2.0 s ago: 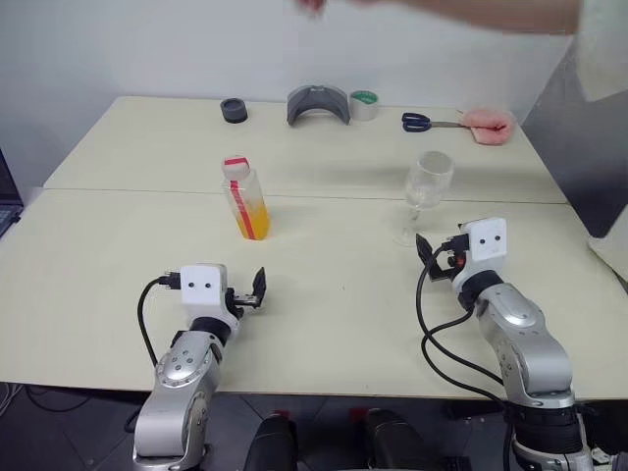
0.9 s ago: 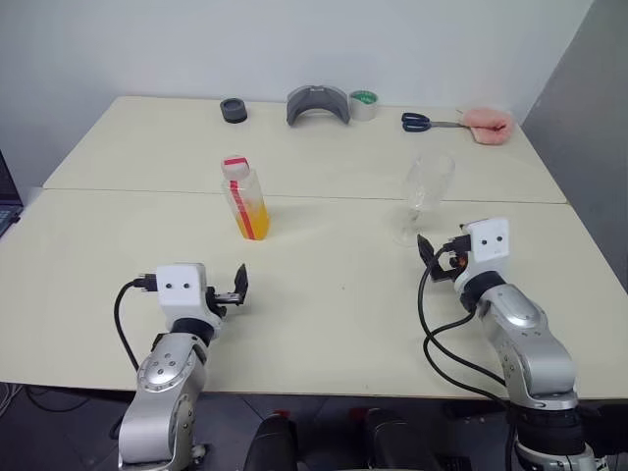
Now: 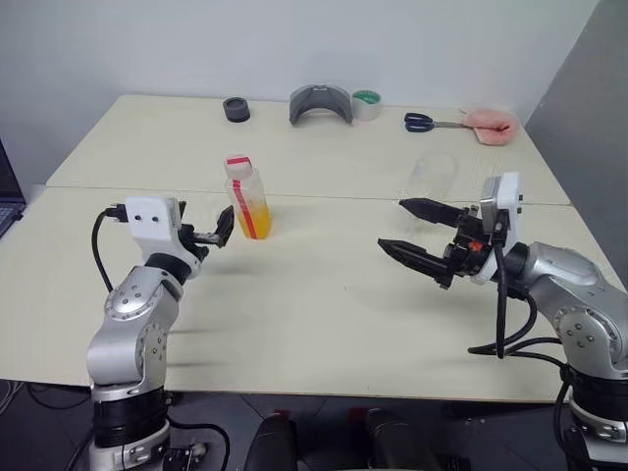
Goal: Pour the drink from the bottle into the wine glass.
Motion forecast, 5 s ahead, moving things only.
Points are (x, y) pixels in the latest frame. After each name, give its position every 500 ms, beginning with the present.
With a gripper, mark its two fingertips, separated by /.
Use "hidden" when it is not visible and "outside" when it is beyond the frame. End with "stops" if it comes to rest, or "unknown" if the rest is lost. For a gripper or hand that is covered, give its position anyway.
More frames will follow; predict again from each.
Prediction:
clear bottle of orange drink: (246, 200) (246, 200) (254, 197) (254, 197) (254, 197) (251, 199) (244, 198) (255, 196) (288, 198) (320, 200) (318, 199)
white bottle cap with red stripe: (239, 165) (239, 165) (247, 163) (247, 163) (247, 163) (240, 165) (232, 162) (245, 159) (283, 161) (320, 162) (319, 160)
left gripper: (181, 202)/(233, 205) (201, 188)/(248, 192) (222, 183)/(266, 187) (230, 181)/(273, 185) (232, 172)/(274, 175) (230, 172)/(265, 174) (222, 170)/(259, 173) (235, 168)/(271, 173) (272, 171)/(307, 181) (310, 174)/(342, 188) (308, 172)/(341, 187)
right gripper: (378, 240)/(398, 202) (373, 235)/(394, 197) (372, 237)/(394, 199) (372, 239)/(394, 201) (371, 237)/(394, 200) (371, 235)/(395, 199) (370, 230)/(395, 193) (359, 212)/(387, 180) (329, 192)/(362, 164) (299, 171)/(337, 148) (302, 169)/(333, 151)

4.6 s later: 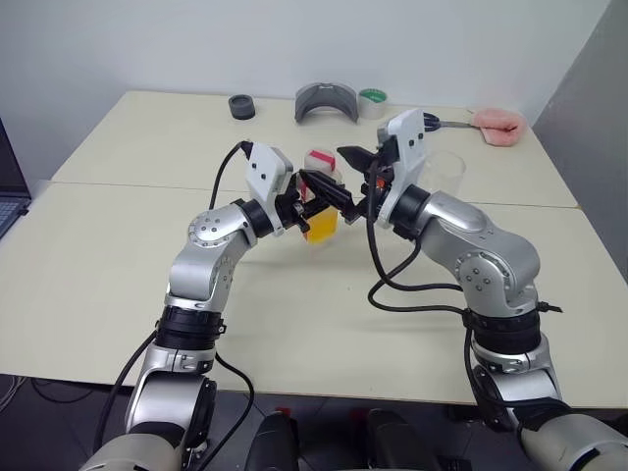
clear bottle of orange drink: (320, 200) (318, 199) (316, 197) (317, 198) (318, 201) (324, 214) (326, 211) (329, 202) (332, 204) (341, 216) (350, 228)
white bottle cap with red stripe: (320, 162) (318, 159) (317, 157) (318, 159) (317, 163) (325, 173) (326, 168) (329, 160) (333, 161) (341, 169) (347, 180)
left gripper: (310, 174)/(342, 188) (307, 172)/(340, 186) (305, 170)/(339, 184) (306, 171)/(341, 184) (308, 173)/(344, 186) (320, 182)/(351, 201) (320, 179)/(353, 197) (321, 171)/(355, 185) (327, 173)/(359, 189) (343, 183)/(373, 205) (356, 197)/(383, 223)
right gripper: (299, 171)/(337, 148) (303, 169)/(332, 152) (303, 166)/(329, 152) (297, 155)/(329, 138) (312, 148)/(321, 140) (309, 163)/(324, 139) (300, 174)/(328, 138) (298, 169)/(329, 140) (312, 156)/(329, 139) (318, 172)/(322, 146) (329, 197)/(327, 160)

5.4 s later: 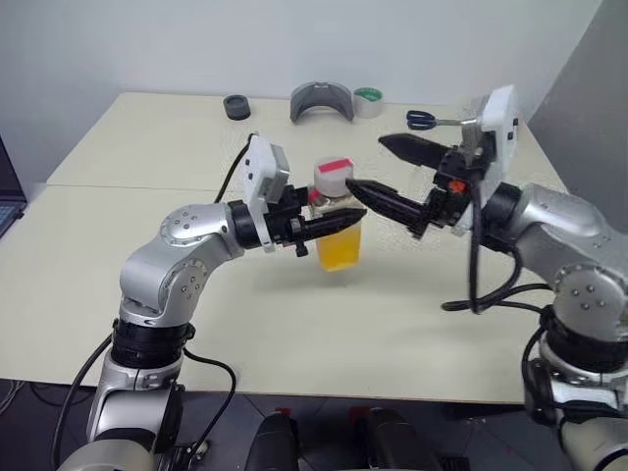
clear bottle of orange drink: (337, 220) (344, 215) (349, 216) (351, 217) (342, 234) (337, 233) (343, 216) (345, 217) (345, 217) (344, 217) (337, 215)
white bottle cap with red stripe: (334, 175) (343, 169) (348, 170) (352, 172) (344, 192) (337, 188) (344, 171) (348, 173) (348, 173) (347, 173) (337, 172)
left gripper: (341, 189)/(367, 210) (347, 184)/(374, 206) (351, 187)/(378, 208) (353, 187)/(380, 210) (349, 205)/(373, 233) (345, 203)/(368, 229) (348, 188)/(374, 212) (349, 189)/(375, 213) (349, 189)/(375, 213) (348, 189)/(375, 213) (343, 188)/(367, 211)
right gripper: (345, 182)/(378, 139) (333, 177)/(373, 140) (317, 178)/(357, 143) (323, 170)/(347, 146) (327, 199)/(323, 170) (371, 228)/(362, 176) (338, 198)/(369, 161) (329, 176)/(371, 146) (321, 183)/(356, 155) (328, 177)/(351, 156) (333, 187)/(333, 153)

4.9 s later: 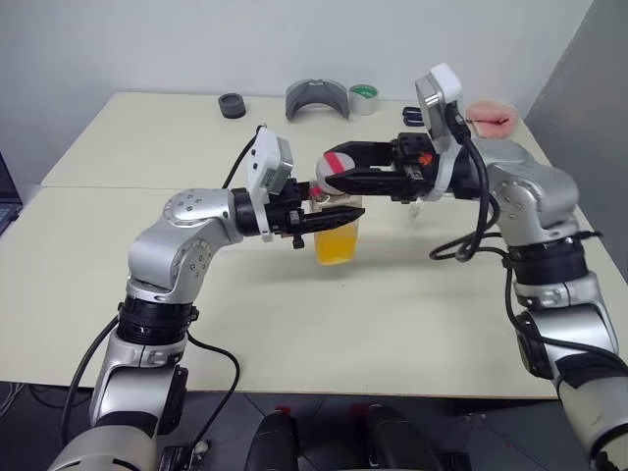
white bottle cap with red stripe: (336, 171) (342, 178) (345, 176) (346, 175) (347, 175) (348, 175) (347, 175) (346, 175) (345, 175) (345, 175) (345, 168)
right gripper: (325, 180)/(327, 150) (364, 216)/(356, 164) (345, 188)/(372, 142) (330, 184)/(364, 140) (333, 184)/(366, 142) (335, 184)/(368, 144) (344, 184)/(377, 144) (353, 181)/(385, 143) (345, 190)/(375, 151) (318, 179)/(341, 148) (316, 162)/(332, 140)

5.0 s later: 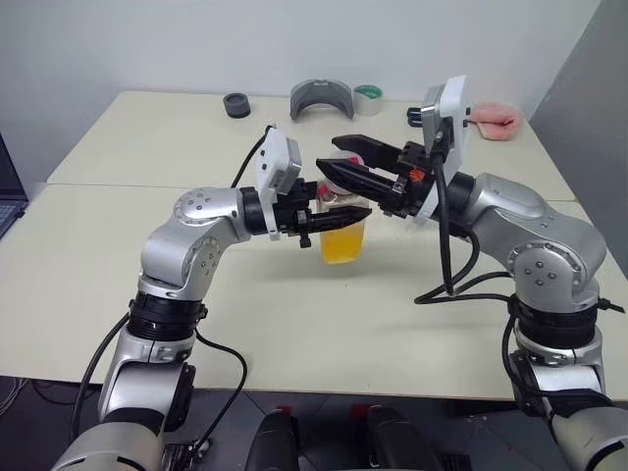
clear bottle of orange drink: (341, 212) (344, 214) (342, 215) (345, 215) (345, 215) (332, 203) (257, 188) (203, 184) (213, 195) stops
white bottle cap with red stripe: (345, 168) (359, 162) (403, 157) (459, 264) (466, 277) (466, 277) (469, 277) (472, 278) (470, 277) stops
left gripper: (346, 185)/(372, 210) (349, 187)/(375, 212) (347, 188)/(373, 213) (349, 188)/(376, 214) (349, 188)/(376, 214) (332, 178)/(361, 198) (243, 161)/(276, 170) (179, 156)/(215, 158) (184, 170)/(229, 172) (192, 195)/(240, 199) (229, 239)/(267, 253)
right gripper: (316, 162)/(332, 140) (329, 158)/(339, 134) (372, 149)/(386, 132) (436, 247)/(456, 245) (438, 257)/(480, 252) (396, 248)/(419, 210) (372, 231)/(391, 187) (357, 220)/(376, 177) (355, 218)/(374, 176) (361, 220)/(384, 183) (392, 246)/(423, 224)

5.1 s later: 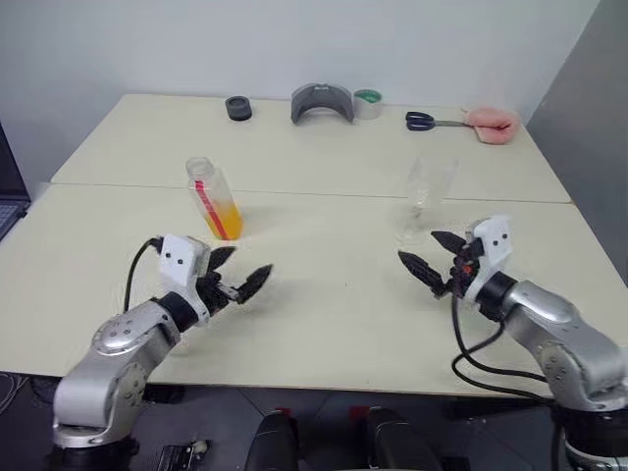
clear wine glass: (427, 195) (424, 192) (424, 192) (424, 192) (424, 191) (336, 190) (318, 196) (322, 198) stops
left gripper: (237, 247)/(273, 264) (262, 232)/(292, 259) (261, 232)/(292, 258) (264, 230)/(294, 257) (263, 227)/(293, 253) (225, 266)/(261, 288) (200, 274)/(243, 291) (191, 259)/(235, 275) (163, 244)/(211, 251) (150, 217)/(198, 219) (167, 204)/(211, 210)
right gripper: (398, 251)/(431, 233) (374, 231)/(410, 222) (381, 226)/(418, 217) (389, 214)/(426, 207) (403, 209)/(416, 206) (320, 215)/(331, 210) (310, 217)/(321, 212) (325, 242)/(344, 215) (362, 266)/(371, 221) (358, 250)/(365, 203) (355, 243)/(366, 196)

